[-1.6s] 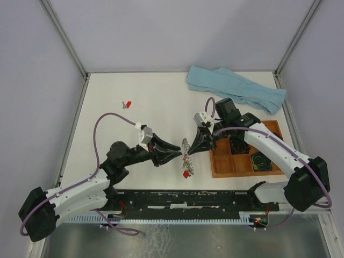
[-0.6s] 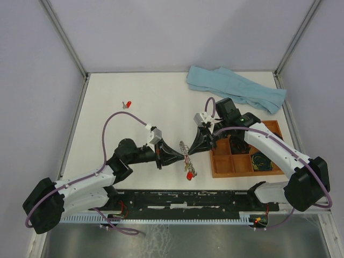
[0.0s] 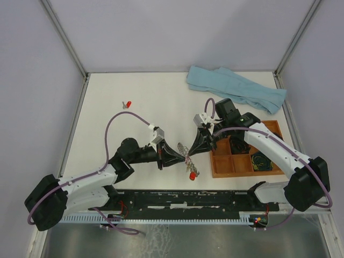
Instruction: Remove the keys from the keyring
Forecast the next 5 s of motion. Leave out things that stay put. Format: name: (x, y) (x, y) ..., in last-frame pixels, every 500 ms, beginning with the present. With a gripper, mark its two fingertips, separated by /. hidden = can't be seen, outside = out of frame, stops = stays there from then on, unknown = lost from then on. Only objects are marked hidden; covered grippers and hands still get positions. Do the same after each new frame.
small key with red tag: (188, 159) (187, 158) (186, 156) (185, 156) (185, 156) (185, 157) (185, 157) (185, 157) (184, 156) (186, 154) (185, 153)
robot's left gripper: (185, 159)/(185, 159) (186, 159)/(186, 159) (186, 159)/(186, 159) (176, 152)/(178, 158) (181, 151)/(182, 157) (184, 153)/(184, 155) (185, 154)/(185, 154) (187, 152)/(187, 152) (183, 151)/(183, 151) (183, 151)/(183, 151) (182, 148)/(182, 148)
robot's right gripper: (188, 153)/(188, 153) (186, 150)/(186, 150) (185, 150)/(185, 150) (185, 151)/(185, 151) (185, 152)/(185, 152) (185, 152)/(185, 152) (188, 154)/(187, 151) (192, 153)/(188, 144) (189, 151)/(186, 143) stops

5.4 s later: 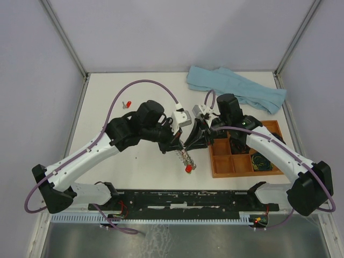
robot's left gripper: (183, 148)/(183, 148) (183, 149)/(183, 149) (173, 149)/(176, 157) (180, 150)/(182, 155) (182, 151)/(183, 155) (183, 154)/(183, 154) (184, 156)/(184, 156) (185, 155)/(185, 155) (182, 155)/(182, 155) (176, 150)/(177, 152) (181, 149)/(182, 152)

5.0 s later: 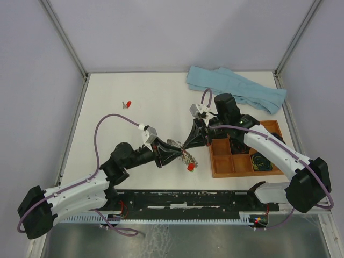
large metal keyring with tagged keys: (182, 153) (182, 153) (182, 153) (182, 153) (184, 155) (184, 157) (185, 158) (187, 161) (186, 166) (188, 167) (188, 163)
small key with red tag: (184, 153) (184, 152) (184, 152) (184, 153) (185, 153) (185, 154) (187, 157) (191, 162) (194, 166) (193, 165) (190, 161)
robot's left gripper: (181, 150)/(182, 152) (182, 148)/(183, 151) (182, 148)/(183, 150) (181, 146)/(182, 148) (182, 146)/(182, 146) (182, 146)/(182, 146) (184, 146)/(184, 146) (170, 141)/(172, 145) (171, 150)/(173, 154) (171, 155)/(172, 160) (174, 151)/(175, 156)
robot's right gripper: (183, 147)/(183, 147) (183, 147)/(183, 147) (183, 147)/(183, 147) (183, 146)/(183, 146) (183, 147)/(183, 147) (183, 148)/(183, 148) (185, 148)/(185, 148) (190, 157)/(190, 157) (192, 162)/(192, 162) (192, 162)/(192, 162) (188, 149)/(188, 149)

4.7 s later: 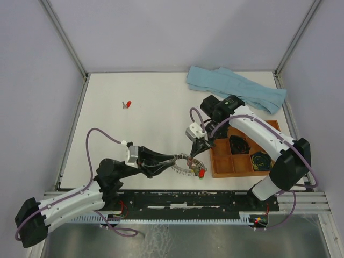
large metal keyring with tagged keys: (188, 165) (187, 162) (187, 158) (185, 155) (183, 153) (184, 152) (185, 152) (186, 155) stops
small key with red tag: (190, 162) (189, 160) (189, 157) (188, 154) (187, 153) (187, 153) (187, 151) (187, 152) (188, 153) stops
robot's left gripper: (174, 157)/(175, 161) (176, 150)/(178, 154) (183, 148)/(184, 151) (185, 148)/(185, 148) (186, 149)/(186, 149) (186, 149)/(186, 149) (185, 145)/(185, 145) (185, 146)/(185, 146) (185, 146)/(185, 146) (181, 140)/(183, 146) (177, 149)/(179, 154)
robot's right gripper: (191, 157)/(191, 157) (187, 148)/(187, 148) (187, 148)/(187, 148) (187, 148)/(187, 148) (186, 148)/(186, 148) (190, 151)/(188, 145) (192, 146)/(190, 136) (188, 148)/(186, 142) (186, 146)/(185, 146) (187, 149)/(187, 149) (187, 150)/(187, 150)

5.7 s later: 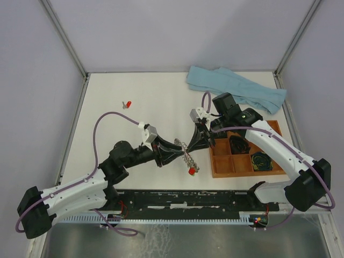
large metal keyring with tagged keys: (187, 156) (186, 155) (185, 153) (184, 152) (186, 149) (187, 147) (188, 145) (190, 143) (194, 134) (198, 128) (192, 121)
small key with red tag: (188, 156) (188, 155) (188, 155) (184, 152) (161, 137) (139, 123) (125, 113) stops
robot's left gripper: (182, 148)/(184, 152) (185, 152)/(185, 152) (186, 155)/(186, 155) (184, 155)/(184, 155) (161, 141)/(161, 141) (128, 121)/(128, 121) (122, 114)/(123, 110) (119, 114)/(123, 106) (121, 113)/(132, 115) (122, 122)/(134, 124) (121, 122)/(133, 124)
robot's right gripper: (187, 150)/(187, 150) (187, 150)/(187, 150) (187, 148)/(187, 148) (185, 145)/(185, 145) (188, 140)/(188, 140) (189, 138)/(189, 138) (190, 138)/(190, 138) (191, 137)/(191, 137) (196, 126)/(196, 126) (200, 118)/(200, 118) (180, 103)/(183, 101)

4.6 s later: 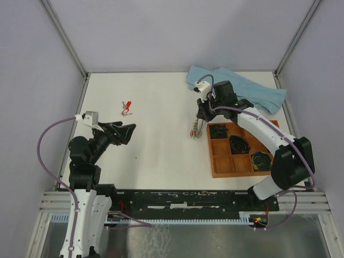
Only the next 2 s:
large metal keyring with tagged keys: (198, 126) (189, 119) (180, 112) (176, 109) (176, 109)
robot's left gripper: (122, 122)/(134, 124) (121, 122)/(133, 124) (123, 121)/(136, 125) (121, 104)/(134, 110) (123, 104)/(135, 112)
robot's right gripper: (198, 116)/(198, 116) (177, 105)/(181, 101) (198, 101)/(210, 86) (210, 106)/(226, 93) (212, 104)/(229, 92)

